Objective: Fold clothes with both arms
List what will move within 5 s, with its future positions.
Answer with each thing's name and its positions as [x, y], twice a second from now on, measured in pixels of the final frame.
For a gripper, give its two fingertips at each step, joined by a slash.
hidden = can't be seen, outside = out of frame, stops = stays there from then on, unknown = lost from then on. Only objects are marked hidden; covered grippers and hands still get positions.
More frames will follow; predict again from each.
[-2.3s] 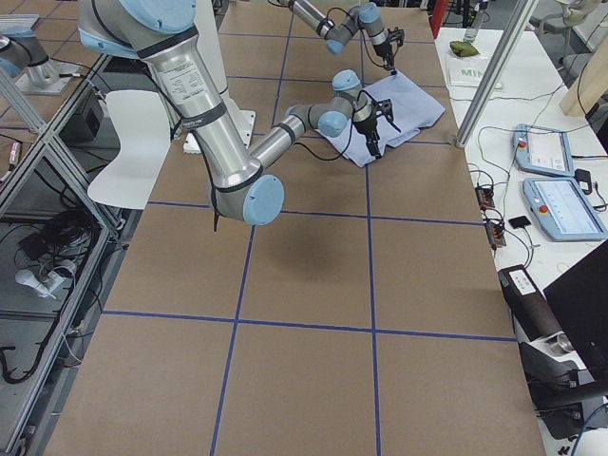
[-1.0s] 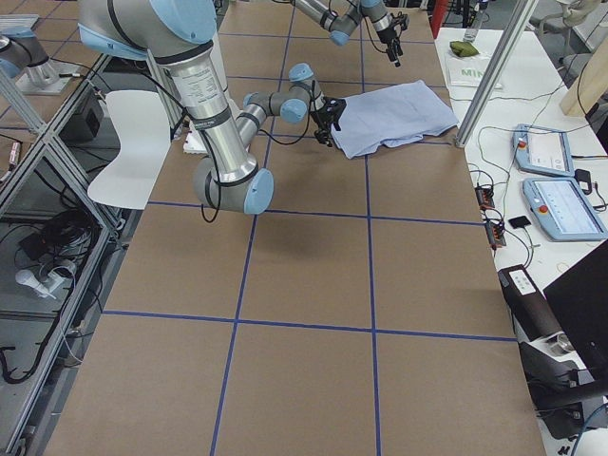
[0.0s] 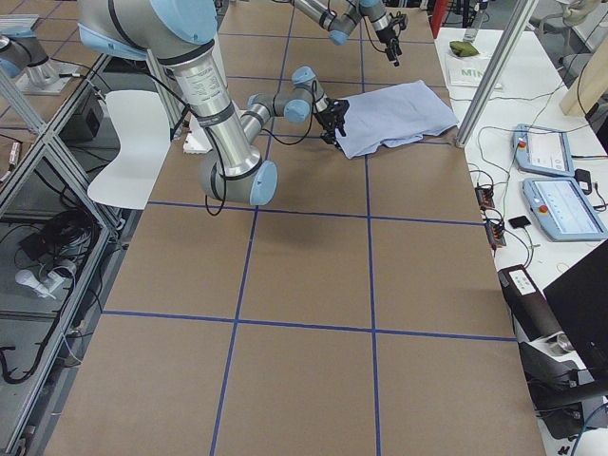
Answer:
robot's left gripper: [400, 58]/[397, 68] [400, 58]/[397, 68] [399, 58]/[396, 69] [398, 59]/[396, 69] [398, 59]/[396, 69] [398, 59]/[396, 69] [399, 59]/[396, 69] [396, 58]/[394, 67] [366, 67]/[366, 72] [331, 90]/[336, 91] [321, 104]/[328, 105]

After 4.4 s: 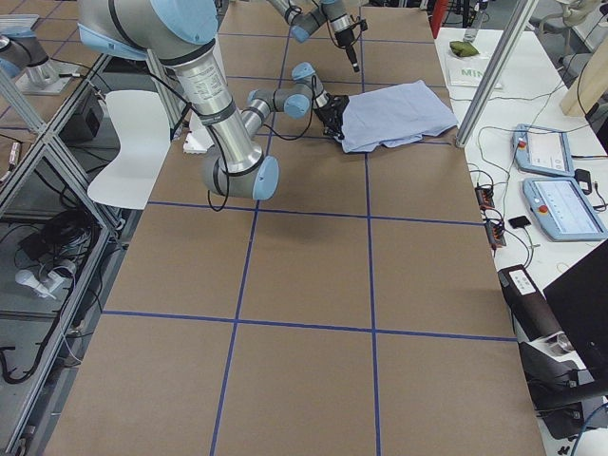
light blue shirt: [390, 117] [390, 117] [390, 117] [383, 119] [368, 123] [353, 127] [346, 129] [347, 129] [349, 129] [357, 129] [364, 128]
robot's left gripper: [335, 86]/[339, 88] [322, 102]/[329, 103] [318, 108]/[324, 110] [319, 110]/[323, 111] [321, 109]/[321, 109] [306, 103]/[306, 103] [285, 89]/[285, 89] [294, 91]/[294, 91] [323, 80]/[323, 80] [350, 81]/[351, 81] [372, 88]/[372, 88]
robot's right gripper: [342, 139]/[342, 139] [342, 137]/[342, 137] [342, 137]/[342, 137] [342, 137]/[342, 137] [339, 137]/[339, 137] [302, 126]/[302, 126] [282, 121]/[282, 122] [297, 120]/[297, 120] [324, 109]/[324, 110] [354, 111]/[353, 112] [373, 122]/[373, 122]

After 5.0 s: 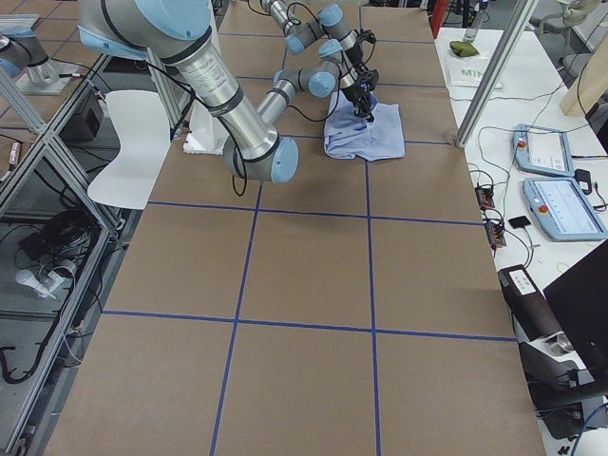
robot's left gripper: [371, 88]/[371, 88] [384, 94]/[384, 95] [394, 97]/[394, 98] [393, 84]/[394, 92] [376, 53]/[374, 62] [360, 14]/[353, 24] outside outside outside outside outside
robot's right gripper: [372, 121]/[372, 121] [379, 123]/[379, 123] [387, 129]/[387, 130] [395, 119]/[394, 129] [387, 114]/[389, 129] [378, 152]/[388, 170] [343, 216]/[357, 241] [295, 266]/[302, 297] [294, 286]/[298, 318] [297, 281]/[302, 313] [297, 280]/[301, 312]

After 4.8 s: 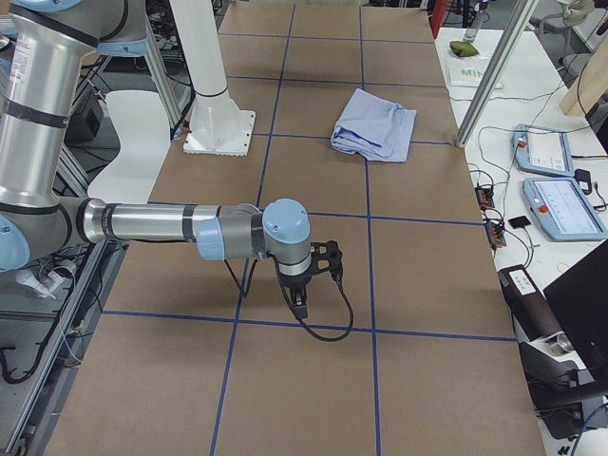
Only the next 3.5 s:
robot's right gripper: [297, 281]/[301, 313] [295, 280]/[300, 312] [290, 286]/[293, 319] [289, 288]/[292, 320] stops

